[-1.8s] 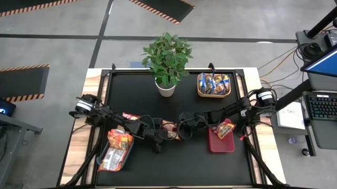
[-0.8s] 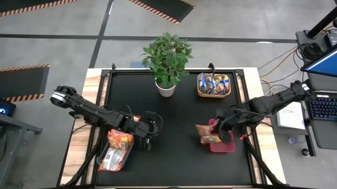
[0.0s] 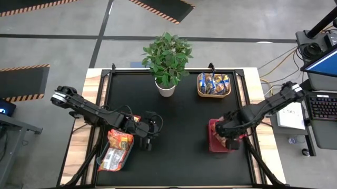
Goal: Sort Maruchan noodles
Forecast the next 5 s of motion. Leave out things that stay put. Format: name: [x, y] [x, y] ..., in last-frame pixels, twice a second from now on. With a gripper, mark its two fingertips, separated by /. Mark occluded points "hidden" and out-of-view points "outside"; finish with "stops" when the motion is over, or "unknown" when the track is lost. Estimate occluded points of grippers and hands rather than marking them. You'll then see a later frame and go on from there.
red ramen packet: [129, 123] [129, 123] [129, 123] [129, 123] [129, 123] [128, 124] [128, 124] [137, 126] [145, 126] [150, 127] [155, 127]
left gripper: [158, 122]/[157, 134] [158, 122]/[157, 134] [158, 122]/[157, 134] [158, 122]/[157, 134] [153, 119]/[152, 132] [143, 120]/[137, 122] [135, 122]/[129, 119] [142, 124]/[140, 124] [151, 126]/[148, 127] [154, 126]/[151, 128] [157, 126]/[155, 128]
right gripper: [216, 130]/[217, 132] [210, 133]/[212, 136] [208, 132]/[211, 138] [209, 129]/[212, 138] [202, 124]/[204, 134] [194, 128]/[196, 134] [192, 128]/[193, 132] [194, 125]/[195, 128] stops

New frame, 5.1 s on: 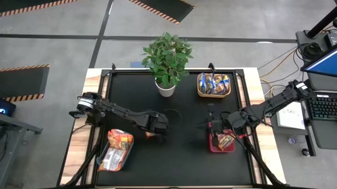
red ramen packet: [156, 128] [159, 128] [161, 128] [163, 128] [164, 128] [163, 127] [162, 127] stops
right gripper: [195, 124]/[195, 128] [194, 123]/[195, 127] [194, 122]/[194, 126] [193, 122]/[193, 125] [179, 122]/[180, 126] [173, 119]/[176, 127] [169, 118]/[173, 128] [163, 118]/[169, 128] [161, 119]/[167, 129] stops

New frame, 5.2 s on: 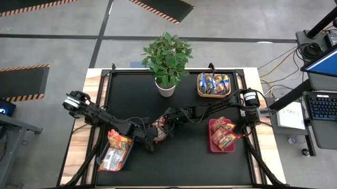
left gripper: [158, 130]/[158, 134] [162, 128]/[161, 140] [157, 125]/[156, 139] [159, 128]/[158, 141] [161, 131]/[159, 142] [161, 133]/[160, 141] [160, 136]/[159, 139] stops
right gripper: [162, 121]/[166, 128] [163, 124]/[165, 127] [164, 126]/[166, 129] [165, 123]/[170, 130] [166, 121]/[174, 131] [164, 121]/[172, 132] [163, 121]/[171, 132] [162, 121]/[170, 132] [162, 125]/[170, 134] [163, 128]/[169, 134] [165, 131]/[167, 133]

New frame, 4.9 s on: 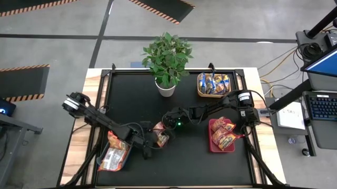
red ramen packet: [161, 134] [160, 135] [161, 134] [178, 133] [211, 134] [220, 135] [221, 136] [221, 136] [221, 136] [221, 138] [221, 140]
left gripper: [158, 136]/[158, 139] [154, 135]/[154, 138] [155, 133]/[154, 136] [156, 131]/[155, 135] [157, 131]/[156, 134] [157, 131]/[157, 134] [157, 131]/[157, 134] [157, 131]/[157, 134] [157, 131]/[157, 134] [148, 140]/[146, 147] [136, 152]/[132, 162]
right gripper: [165, 131]/[167, 133] [164, 131]/[166, 133] [167, 129]/[169, 131] [184, 129]/[185, 131] [216, 132]/[216, 134] [224, 133]/[223, 136] [224, 134]/[223, 137] [223, 135]/[221, 137] [223, 135]/[219, 137] [221, 129]/[216, 135] [218, 122]/[212, 131]

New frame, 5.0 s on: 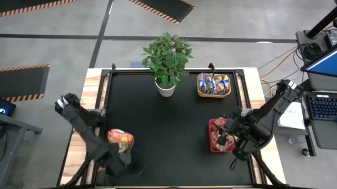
orange ramen packet with white back: [113, 159] [113, 159] [113, 159] [115, 157] [118, 155] [120, 153] [120, 152] stops
left gripper: [136, 152]/[132, 162] [113, 156]/[120, 161] [106, 162]/[116, 166] [110, 160]/[117, 163] [113, 158]/[118, 160] [116, 156]/[119, 158] [117, 155]/[120, 157] [117, 155]/[120, 156] [117, 155]/[120, 156] [118, 155]/[122, 157] [128, 157]/[130, 159]
right gripper: [218, 122]/[212, 131] [214, 123]/[210, 132] [213, 124]/[209, 133] [213, 125]/[209, 134] [213, 125]/[209, 134] [207, 126]/[203, 135] [176, 132]/[175, 141] [150, 137]/[151, 146] [134, 142]/[136, 149] [125, 145]/[127, 151] [122, 144]/[124, 149]

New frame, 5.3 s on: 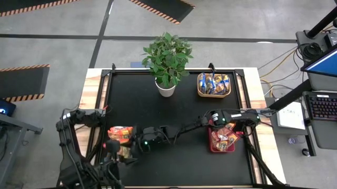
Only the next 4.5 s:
left gripper: [135, 158]/[137, 160] [137, 155]/[139, 157] [139, 152]/[141, 154] [144, 149]/[145, 151] [154, 150]/[155, 153] [159, 150]/[159, 152] [147, 130]/[147, 132] [134, 108]/[134, 110] [130, 107]/[130, 109] [131, 107]/[131, 108]
right gripper: [121, 143]/[122, 147] [124, 143]/[125, 147] [127, 143]/[129, 146] [138, 140]/[140, 144] [167, 135]/[169, 138] [195, 130]/[196, 133] [207, 122]/[208, 126] [213, 111]/[213, 114] [215, 104]/[215, 107] [218, 104]/[218, 107]

